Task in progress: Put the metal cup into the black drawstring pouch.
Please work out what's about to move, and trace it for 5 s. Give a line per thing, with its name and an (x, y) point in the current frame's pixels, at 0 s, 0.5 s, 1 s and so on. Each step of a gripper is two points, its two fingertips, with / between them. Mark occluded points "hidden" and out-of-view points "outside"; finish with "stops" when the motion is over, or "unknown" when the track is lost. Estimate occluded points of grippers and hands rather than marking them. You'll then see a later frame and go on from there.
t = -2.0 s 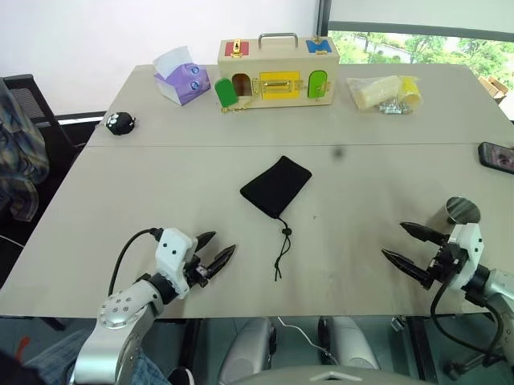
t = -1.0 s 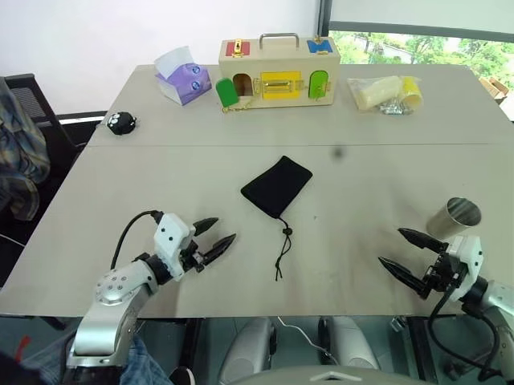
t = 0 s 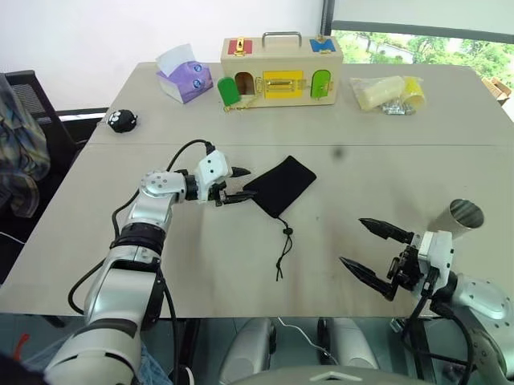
black drawstring pouch: (277, 186) (277, 186) (279, 185) (289, 182) (292, 179) (300, 181) (309, 137) (317, 126) (310, 142) (315, 149) (308, 143)
metal cup: (454, 218) (454, 218) (454, 218) (454, 218) (454, 218) (454, 218) (454, 218) (456, 224) (413, 194) (319, 179) (318, 153)
left gripper: (251, 172)/(258, 192) (246, 179)/(252, 199) (243, 179)/(250, 199) (254, 172)/(260, 191) (259, 165)/(266, 185) (269, 170)/(269, 173) (286, 120)/(286, 124) (291, 107)/(291, 112) (289, 123)/(289, 128) (303, 133)/(303, 137) (313, 135)/(313, 139)
right gripper: (358, 219)/(339, 257) (361, 220)/(341, 257) (361, 218)/(341, 255) (362, 215)/(341, 252) (362, 213)/(341, 250) (379, 192)/(352, 229) (472, 188)/(432, 214) (461, 218)/(444, 230) (421, 190)/(401, 197) (326, 177)/(309, 183) (321, 152)/(307, 153)

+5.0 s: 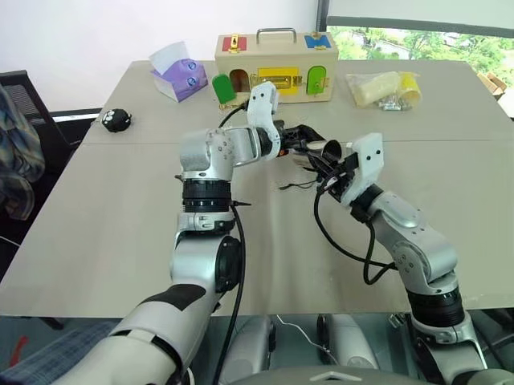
black drawstring pouch: (308, 143) (314, 132) (316, 138) (313, 139) (311, 132) (326, 150) (328, 147) (328, 148) (331, 146) (335, 144) (333, 148)
metal cup: (318, 153) (335, 132) (328, 144) (325, 146) hidden hidden hidden hidden hidden hidden hidden
left gripper: (313, 135)/(313, 139) (317, 124)/(317, 128) (322, 122)/(322, 126) (325, 127)/(325, 131) (333, 126)/(333, 130) (335, 128)/(335, 132) (324, 127)/(325, 131) (325, 128)/(326, 132) (319, 118)/(323, 121) (314, 107)/(322, 111) (319, 83)/(333, 87)
right gripper: (321, 152)/(307, 153) (339, 133)/(324, 132) (325, 144)/(312, 148) (323, 148)/(311, 152) (319, 136)/(309, 141) (338, 140)/(326, 157) (355, 142)/(338, 173) (360, 173)/(340, 188) (355, 124)/(340, 136) (355, 68)/(345, 78) (347, 30)/(343, 38)

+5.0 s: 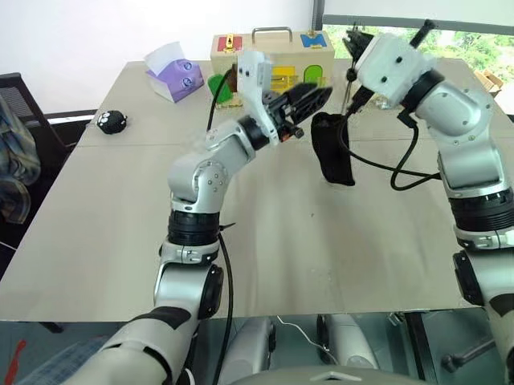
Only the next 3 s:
black drawstring pouch: (333, 148) (319, 155) (320, 154) (318, 154) (330, 146) (343, 150) (306, 180)
left gripper: (319, 83)/(333, 87) (335, 63)/(346, 78) (333, 77)/(343, 92) (334, 80)/(338, 87) (328, 108)/(337, 117) (300, 127)/(319, 144) (251, 180)/(267, 197)
right gripper: (347, 30)/(343, 38) (333, 45)/(328, 53) (328, 43)/(324, 51) (324, 43)/(320, 51) outside (373, 22)/(364, 31) (371, 111)/(339, 142)

